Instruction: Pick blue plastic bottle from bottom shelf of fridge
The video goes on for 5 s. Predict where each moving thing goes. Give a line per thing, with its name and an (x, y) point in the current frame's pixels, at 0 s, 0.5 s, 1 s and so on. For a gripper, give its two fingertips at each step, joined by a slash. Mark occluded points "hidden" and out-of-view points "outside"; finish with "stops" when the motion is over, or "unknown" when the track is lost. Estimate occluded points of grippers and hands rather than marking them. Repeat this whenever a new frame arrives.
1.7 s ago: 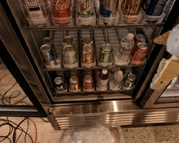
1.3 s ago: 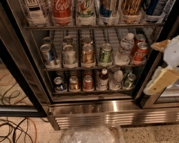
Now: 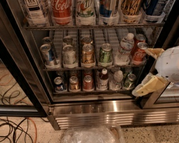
robot gripper with yellow fingers: (133, 94)/(145, 50) (122, 97)/(139, 59) (104, 98)/(128, 66) (92, 97)/(120, 70) (92, 98)/(122, 74) (91, 100)/(122, 79) (88, 101)/(118, 83) (86, 100)/(117, 87) (91, 97)/(121, 92) (92, 96)/(122, 93) (90, 95)/(120, 92)

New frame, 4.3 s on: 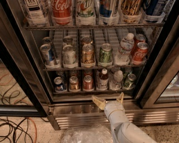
robot gripper with yellow fingers: (92, 96)/(123, 93) (91, 96)/(121, 92) (88, 94)/(117, 92) (87, 93)/(115, 91) (87, 92)/(116, 91) (86, 92)/(115, 90) (86, 92)/(114, 90) (86, 91)/(113, 89) (91, 89)/(108, 88) (94, 87)/(105, 87) (91, 88)/(107, 87)

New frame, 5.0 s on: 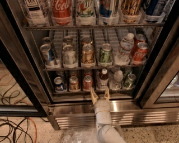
robot gripper with yellow fingers: (91, 88)/(107, 87) (90, 88)/(108, 87) (90, 86)/(108, 86) (94, 84)/(108, 84) (95, 82)/(108, 82) (95, 81)/(108, 81) (95, 79)/(109, 79) (95, 78)/(109, 78) stops

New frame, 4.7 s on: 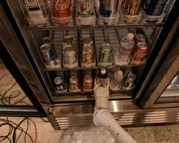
tea bottle with white cap: (102, 79) (102, 78) (103, 78) (102, 79) (102, 80) (102, 81) (102, 81) (103, 80) (105, 78) (107, 78) (110, 82)
robot gripper with yellow fingers: (96, 77)/(109, 78) (96, 77)/(109, 78) (96, 77)/(109, 77) (96, 77)/(109, 77) (96, 78)/(109, 78) (96, 79)/(109, 79) (96, 79)/(109, 79) (96, 78)/(109, 78) (98, 75)/(111, 76) (100, 75)/(114, 75) (101, 82)/(116, 80)

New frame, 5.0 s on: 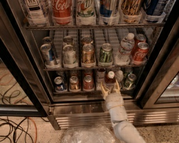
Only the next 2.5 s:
tea bottle with white cap: (110, 82) (111, 83) (110, 84) (108, 84) (107, 87) (106, 95)
tea bottle with white cap: (101, 74) (101, 74) (101, 77) (102, 80) stops
robot gripper with yellow fingers: (101, 82)/(116, 80) (103, 83)/(118, 81) (102, 85)/(117, 82) (100, 86)/(116, 83) (99, 89)/(114, 85) (98, 98)/(113, 90)

